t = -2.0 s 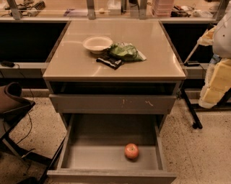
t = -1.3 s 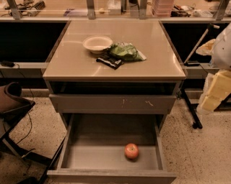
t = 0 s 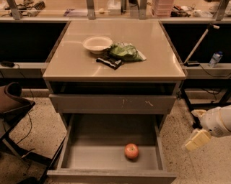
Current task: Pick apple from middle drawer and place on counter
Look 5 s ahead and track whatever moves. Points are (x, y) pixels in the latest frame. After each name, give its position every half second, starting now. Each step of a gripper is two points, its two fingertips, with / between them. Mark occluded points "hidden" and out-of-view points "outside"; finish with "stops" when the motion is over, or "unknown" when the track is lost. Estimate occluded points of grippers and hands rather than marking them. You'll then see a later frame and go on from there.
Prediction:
robot gripper: (185, 149)/(192, 112) (176, 152)/(184, 115) (156, 157)/(164, 119) (139, 151)/(149, 114) (134, 148)/(145, 113) (131, 150)/(143, 117) (124, 153)/(139, 124) (124, 154)/(139, 126) (125, 156)/(140, 130) (125, 162)/(141, 138) (125, 162)/(141, 139)

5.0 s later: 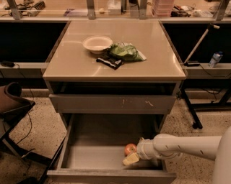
red apple: (132, 151) (132, 151) (132, 151) (133, 149) (136, 143) (140, 133) (144, 120) (151, 109) (167, 88) (177, 65) (175, 59)
robot gripper: (125, 162)/(141, 139) (126, 158)/(135, 143) (126, 157)/(133, 144) (127, 155)/(134, 142) (130, 149)/(138, 136) (132, 140)/(141, 127) (136, 127)/(145, 114) (142, 116)/(153, 103) (156, 93)/(168, 82) (166, 69)/(178, 59) (164, 64)/(176, 54)

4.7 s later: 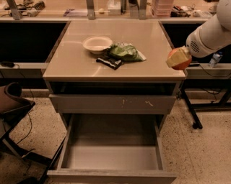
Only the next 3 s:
red apple: (179, 59) (173, 59) (170, 59) (168, 59) (167, 59) (168, 58) (170, 57)
robot gripper: (168, 64)/(180, 54) (163, 64)/(174, 54) (160, 63)/(172, 54) (159, 62)/(172, 54) (157, 60)/(172, 55) (158, 61)/(174, 54) (159, 61)/(175, 54)

